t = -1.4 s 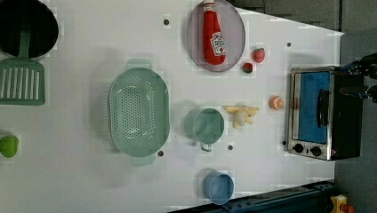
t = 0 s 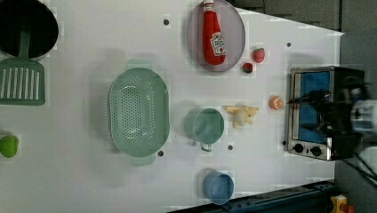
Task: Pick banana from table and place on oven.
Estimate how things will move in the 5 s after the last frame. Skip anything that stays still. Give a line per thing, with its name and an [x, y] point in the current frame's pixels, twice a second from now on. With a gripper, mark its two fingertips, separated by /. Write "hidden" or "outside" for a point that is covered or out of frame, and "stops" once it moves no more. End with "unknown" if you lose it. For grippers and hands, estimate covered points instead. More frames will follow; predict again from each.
peeled toy banana: [241, 115] [241, 115] [241, 115] [241, 114] [254, 108] [309, 110] [340, 114] [355, 116] [371, 119] [370, 117] [360, 113]
black robot gripper: [287, 102]/[300, 126] [257, 108]/[270, 129] [242, 107]/[253, 125] [240, 108]/[247, 120] [256, 103]/[261, 113] [312, 102]/[319, 116] outside outside outside outside outside

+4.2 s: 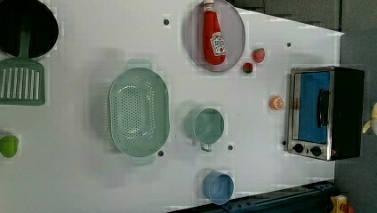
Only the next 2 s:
peeled toy banana: [375, 119] [367, 116] [357, 112] [352, 109] [352, 109]

